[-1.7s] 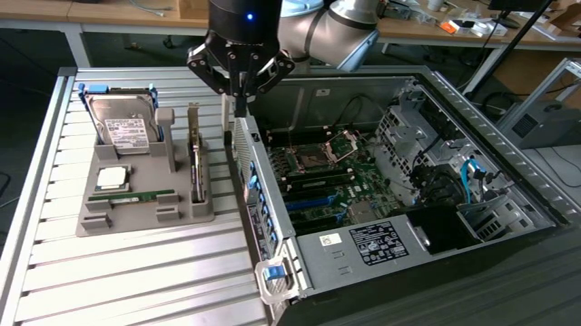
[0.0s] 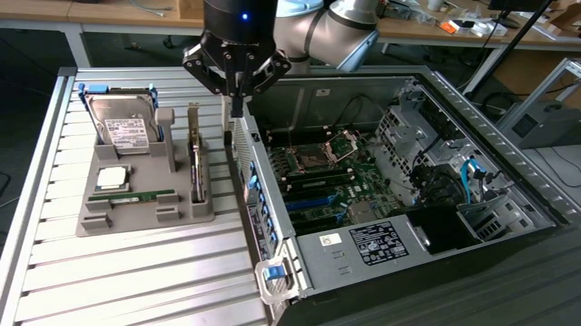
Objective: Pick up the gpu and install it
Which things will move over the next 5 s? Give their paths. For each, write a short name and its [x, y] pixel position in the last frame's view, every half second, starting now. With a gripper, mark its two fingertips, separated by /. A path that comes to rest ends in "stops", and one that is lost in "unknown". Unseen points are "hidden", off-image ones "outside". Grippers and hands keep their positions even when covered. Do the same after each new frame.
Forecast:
gripper: [236, 112]/[236, 112] [235, 112]/[235, 112] [233, 112]/[233, 112] [232, 112]/[231, 112] [231, 112]/[231, 113] [230, 113]/[229, 113] [228, 113]/[228, 113] [224, 113]/[224, 113] [222, 113]/[221, 113] stops

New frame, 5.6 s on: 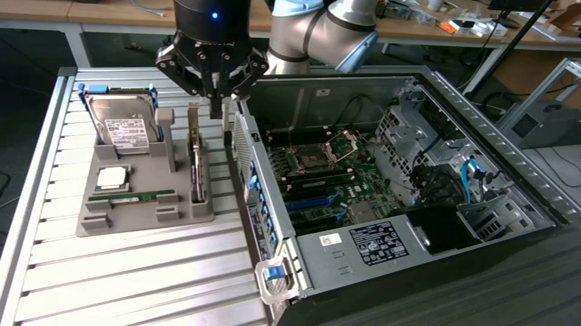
gripper: [216, 113]/[216, 114] [214, 114]/[214, 114] [210, 114]/[209, 114] [206, 114]/[206, 114] [204, 114]/[203, 114] [204, 114]/[203, 114] [204, 114]/[203, 114] [205, 114]/[202, 114] [216, 114]/[191, 114] stops

